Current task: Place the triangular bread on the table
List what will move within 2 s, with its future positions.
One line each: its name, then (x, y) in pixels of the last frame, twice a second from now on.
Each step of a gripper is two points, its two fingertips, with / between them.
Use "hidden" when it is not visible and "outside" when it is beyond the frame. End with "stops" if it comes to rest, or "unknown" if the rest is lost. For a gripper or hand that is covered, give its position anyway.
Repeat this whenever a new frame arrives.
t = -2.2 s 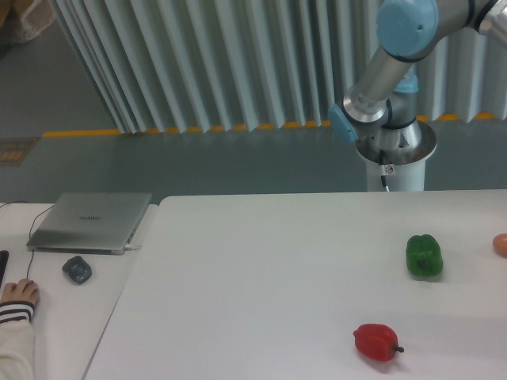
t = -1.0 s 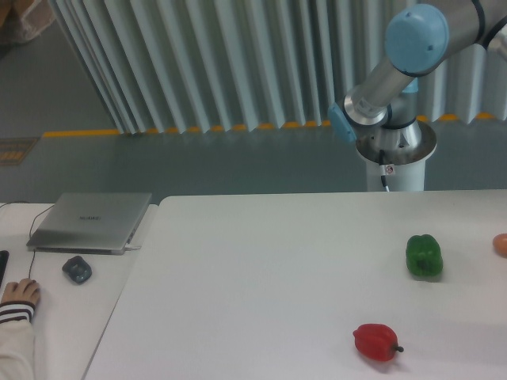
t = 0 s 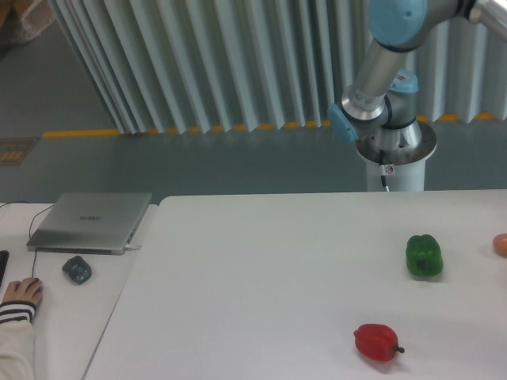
triangular bread: hidden (490, 312) (448, 309) (440, 310) (439, 310)
gripper: outside (495, 306)/(495, 306) (449, 307)/(437, 299) (455, 313)/(419, 290) (477, 289)/(446, 256)

